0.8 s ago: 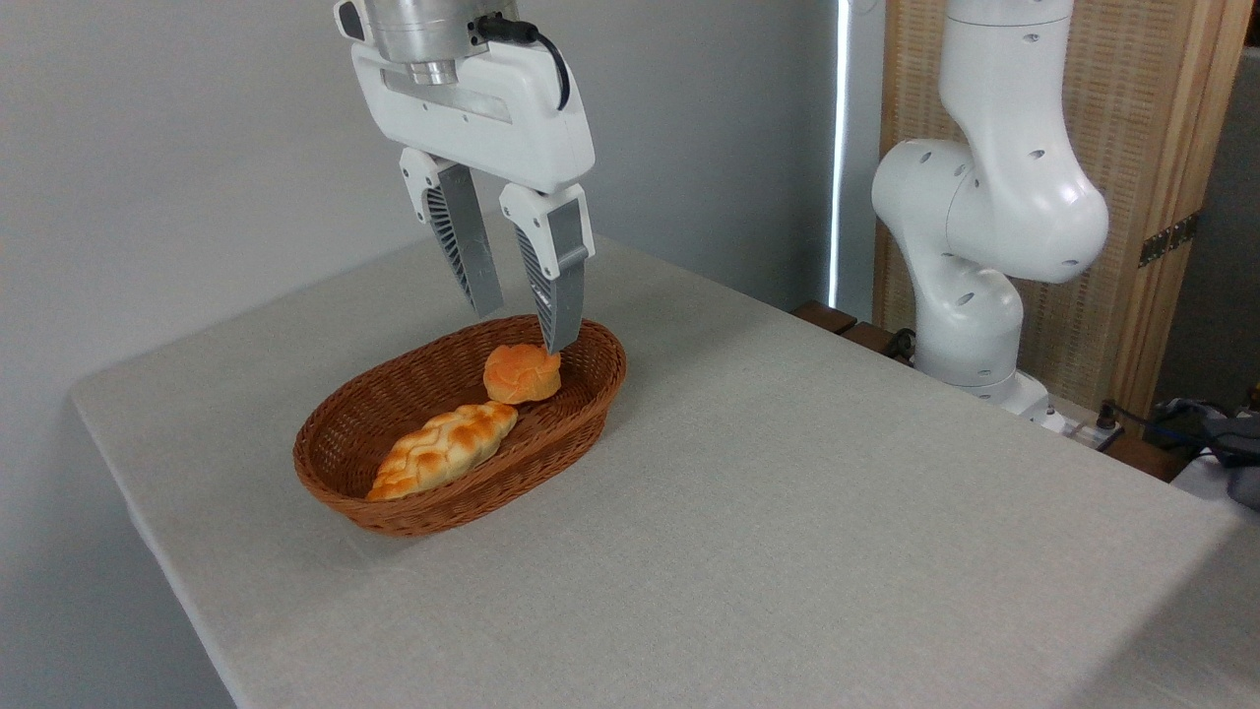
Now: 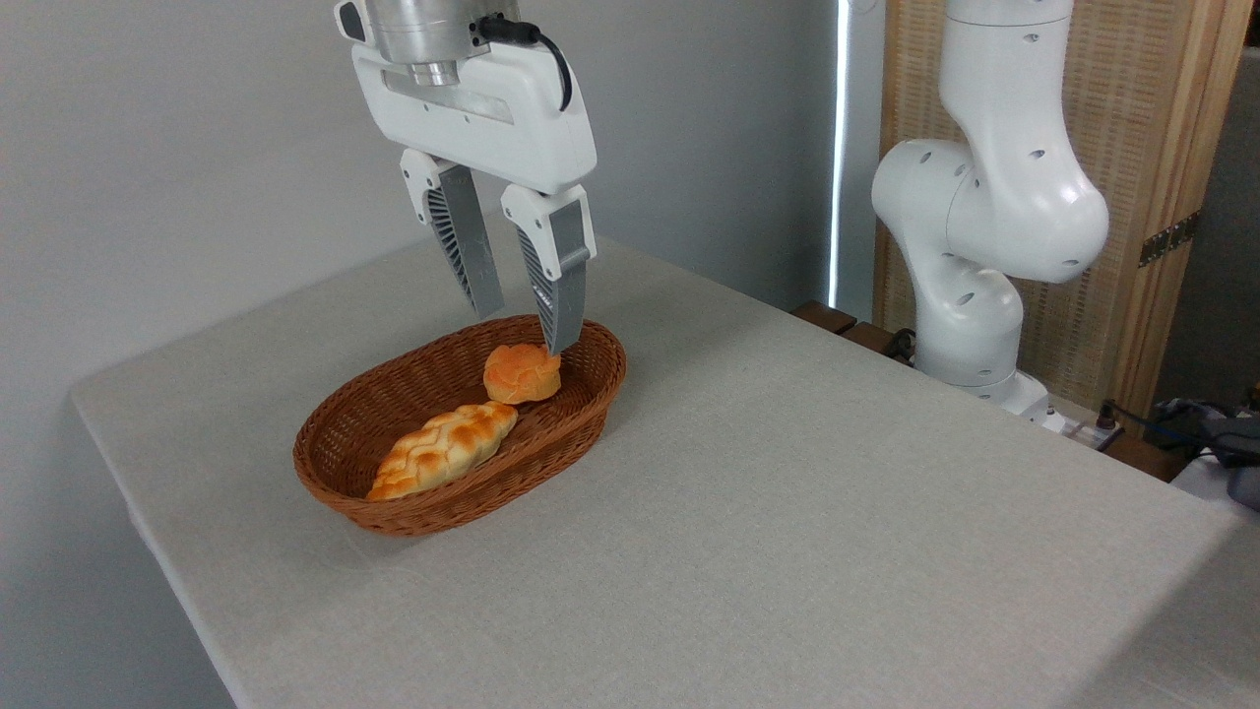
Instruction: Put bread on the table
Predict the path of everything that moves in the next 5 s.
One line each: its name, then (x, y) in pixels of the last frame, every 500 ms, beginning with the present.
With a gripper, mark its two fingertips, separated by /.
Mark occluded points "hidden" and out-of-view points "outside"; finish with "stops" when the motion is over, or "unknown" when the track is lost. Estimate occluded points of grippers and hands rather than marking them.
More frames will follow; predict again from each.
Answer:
robot gripper: (490, 311)/(561, 351) (498, 311)/(568, 351) (506, 305)/(572, 346) (499, 308)/(555, 351) (488, 323)/(533, 366) (475, 349)/(522, 390) (496, 360)/(538, 396) (498, 362)/(532, 390) (501, 364)/(527, 385) (494, 359)/(518, 377) (490, 345)/(514, 362)

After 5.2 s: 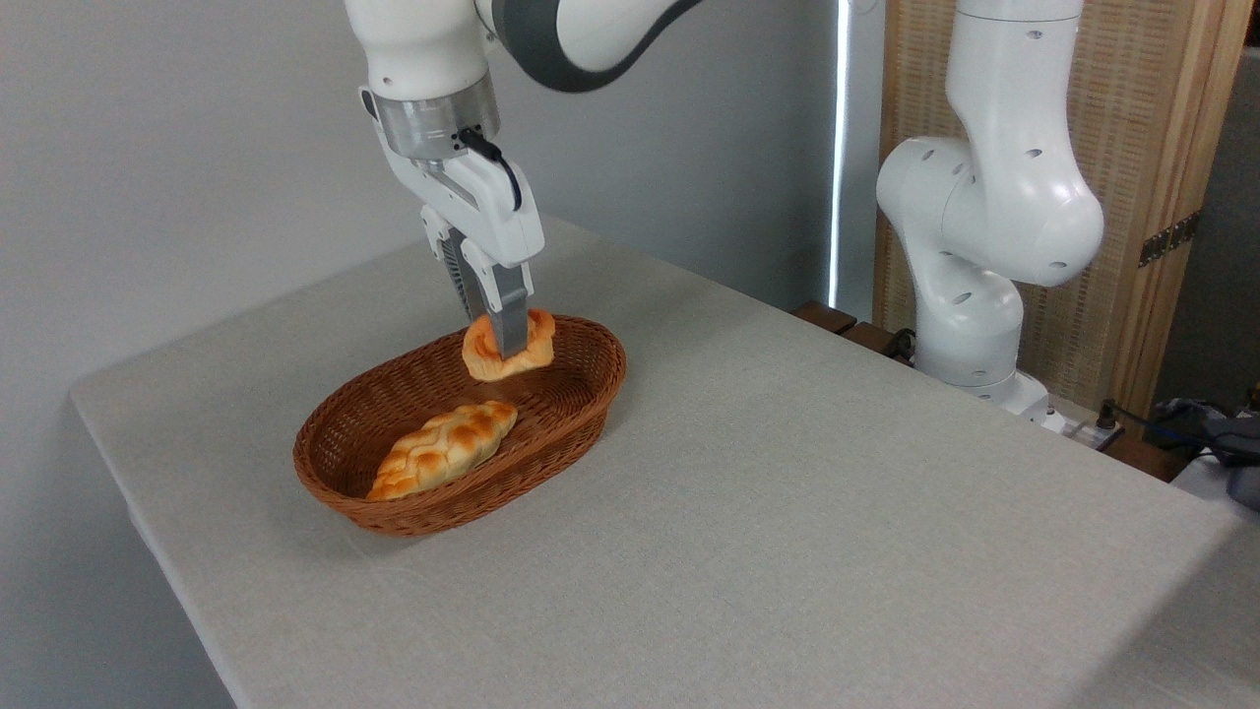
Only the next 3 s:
round knotted bread roll: (508, 345) (520, 453) (467, 579) (451, 601) (449, 650) stops
robot gripper: (490, 337)/(514, 354) (500, 441)/(528, 465) (446, 565)/(473, 593) (426, 575)/(456, 610) (421, 567)/(465, 624) (390, 528)/(461, 583) (475, 354)/(555, 402)

